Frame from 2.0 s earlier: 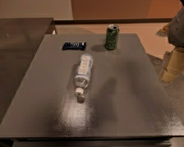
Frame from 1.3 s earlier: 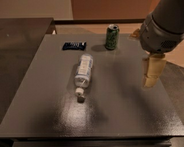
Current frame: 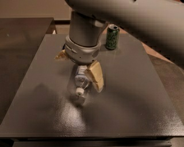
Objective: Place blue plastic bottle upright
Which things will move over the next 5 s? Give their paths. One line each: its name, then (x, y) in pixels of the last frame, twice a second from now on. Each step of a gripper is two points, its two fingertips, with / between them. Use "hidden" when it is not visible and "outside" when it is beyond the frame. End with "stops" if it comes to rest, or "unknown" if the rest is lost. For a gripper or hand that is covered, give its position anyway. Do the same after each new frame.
clear plastic bottle with blue and white label: (84, 73) (84, 73) (84, 73) (84, 73) (84, 73) (82, 73) (79, 73) (77, 72) (73, 70) (67, 68) (61, 65)
robot gripper with tan fingers: (55, 59)/(100, 92) (52, 60)/(98, 86) (49, 62)/(96, 81) (49, 63)/(95, 77) (55, 64)/(95, 75) (63, 67)/(91, 73) (69, 69)/(87, 73) (70, 68)/(86, 73) (66, 65)/(83, 71) (62, 60)/(76, 70) (60, 57)/(70, 69)

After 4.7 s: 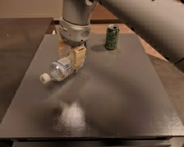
clear plastic bottle with blue and white label: (65, 67) (59, 63) (56, 59) (57, 55) (61, 53) (65, 54) (69, 55) (73, 59) (77, 62) (78, 63) (78, 64)
robot gripper with tan fingers: (61, 58)/(74, 70) (60, 57)/(68, 69) (59, 55)/(63, 66) (61, 52)/(62, 63) (64, 51)/(65, 61) (68, 52)/(69, 63) (71, 53)/(72, 65) (75, 57)/(76, 68) (79, 60)/(80, 71) (81, 61)/(82, 72) (81, 62)/(82, 73)

